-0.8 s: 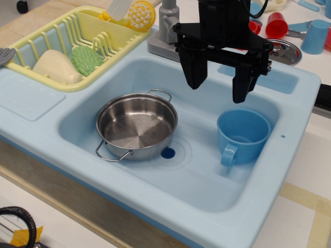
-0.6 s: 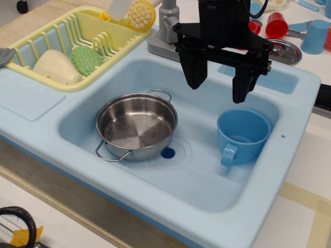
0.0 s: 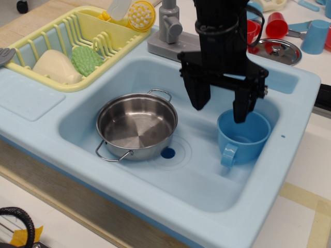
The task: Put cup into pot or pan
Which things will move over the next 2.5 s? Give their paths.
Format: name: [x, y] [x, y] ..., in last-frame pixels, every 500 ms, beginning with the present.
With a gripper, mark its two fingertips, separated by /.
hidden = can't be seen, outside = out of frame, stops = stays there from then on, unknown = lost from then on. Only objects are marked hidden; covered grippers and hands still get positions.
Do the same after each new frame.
blue cup with handle: [243, 137] [242, 136] [235, 127] [216, 100] [179, 87] [155, 90]
black robot gripper: [199, 109]/[239, 122] [207, 125]/[226, 130] [204, 121]/[216, 123] [186, 98]/[197, 99] [151, 89]/[161, 89] [126, 92]/[137, 91]

